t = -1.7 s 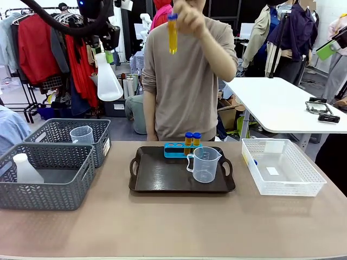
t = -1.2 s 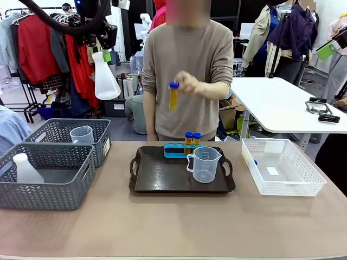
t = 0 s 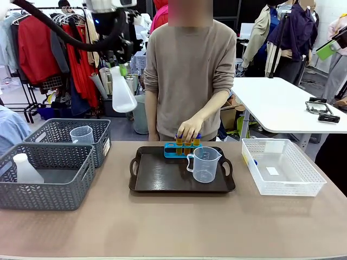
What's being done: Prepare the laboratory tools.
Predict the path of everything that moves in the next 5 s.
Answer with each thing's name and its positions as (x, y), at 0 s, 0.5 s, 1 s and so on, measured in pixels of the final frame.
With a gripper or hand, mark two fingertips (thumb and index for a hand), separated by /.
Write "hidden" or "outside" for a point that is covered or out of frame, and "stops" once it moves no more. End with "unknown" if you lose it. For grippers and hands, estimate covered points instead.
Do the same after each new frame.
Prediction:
white conical flask: (123, 90) (145, 124) (151, 134) (153, 143) (158, 152) (160, 161) (162, 165) stops
yellow test tube with blue cap: (249, 160) (249, 160) (249, 160) (249, 160) (249, 160) (250, 160) (250, 154) (249, 129) (198, 54) hidden hidden
human hand on the right: (183, 134)/(178, 136) (204, 119)/(211, 125) (223, 133)/(228, 139) (230, 139)/(235, 142) (252, 154)/(261, 158) (251, 155)/(257, 164) (252, 151)/(257, 158) (248, 125)/(257, 128) (201, 45)/(200, 37) outside outside
human hand on the left: (159, 144)/(156, 151) (162, 142)/(158, 149) (164, 140)/(161, 147) (165, 140)/(162, 147) (162, 141)/(159, 148) (157, 144)/(153, 151) stops
robot's left gripper: (124, 75)/(115, 74) (149, 111)/(142, 108) (155, 122)/(148, 119) (157, 131)/(151, 127) (161, 140)/(156, 136) (164, 150)/(159, 146) (166, 154)/(162, 150) (168, 155)/(162, 149) (172, 150)/(160, 140) (172, 145)/(160, 135) (172, 144)/(160, 135)

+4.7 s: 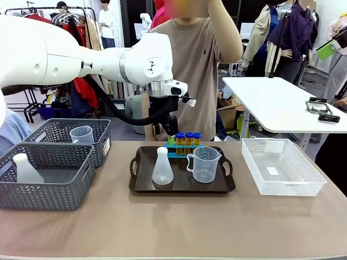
yellow test tube with blue cap: hidden hidden hidden (177, 43) (174, 85) (172, 126) (171, 143) stops
human hand on the right: outside outside outside (181, 32)/(179, 27) (177, 74)/(174, 71) (174, 116)/(169, 115) (182, 126)/(179, 128) (197, 117)/(200, 120) (213, 119)/(217, 123) (224, 135)/(227, 140) outside
human hand on the left: (156, 145)/(152, 151) (156, 145)/(152, 151) (156, 145)/(153, 151) (157, 145)/(153, 151) (158, 144)/(154, 151) (159, 144)/(156, 150) (161, 143)/(157, 150) (163, 142)/(160, 149) (164, 141)/(160, 148) (162, 141)/(159, 148) outside
robot's left gripper: (171, 144)/(159, 135) (172, 145)/(161, 136) (174, 127)/(161, 119) (164, 94)/(151, 88) (151, 73)/(141, 67) (137, 61)/(129, 56) (124, 64)/(118, 58) (120, 64)/(116, 57) (117, 61)/(113, 53) stops

